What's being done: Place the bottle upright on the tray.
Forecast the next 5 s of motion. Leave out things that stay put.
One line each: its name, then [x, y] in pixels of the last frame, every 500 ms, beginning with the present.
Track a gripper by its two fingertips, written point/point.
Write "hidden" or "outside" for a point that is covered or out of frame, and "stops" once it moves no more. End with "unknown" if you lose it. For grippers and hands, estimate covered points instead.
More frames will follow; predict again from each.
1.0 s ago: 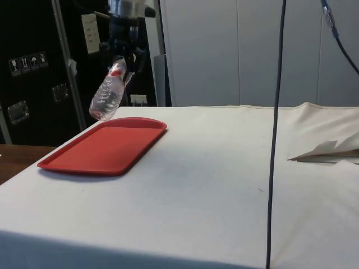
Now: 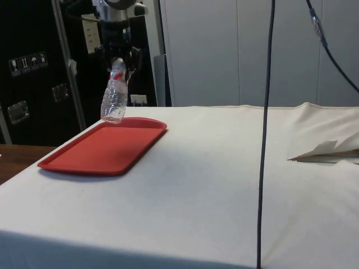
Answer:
clear plastic bottle: [116, 87] [117, 85] [116, 85] [114, 85] [118, 88] [119, 93] [115, 95] [111, 99] [109, 105] [109, 106] [106, 108]
black robot gripper: [111, 75]/[126, 80] [111, 75]/[127, 78] [109, 76]/[125, 77] [106, 77]/[123, 77] [109, 80]/[125, 79] [110, 85]/[126, 83] [107, 87]/[122, 85] [102, 92]/[118, 88] [99, 98]/[115, 94] [99, 100]/[115, 96] [97, 102]/[112, 97]

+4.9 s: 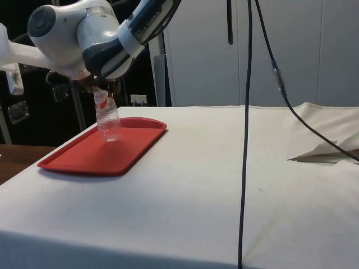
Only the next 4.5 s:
black robot gripper: [96, 102]/[112, 97] [98, 104]/[113, 99] [98, 104]/[114, 99] [98, 105]/[114, 99] [99, 105]/[115, 100] [95, 106]/[122, 99] [92, 104]/[123, 98] [89, 90]/[119, 83] [85, 73]/[117, 68] [82, 60]/[114, 56]

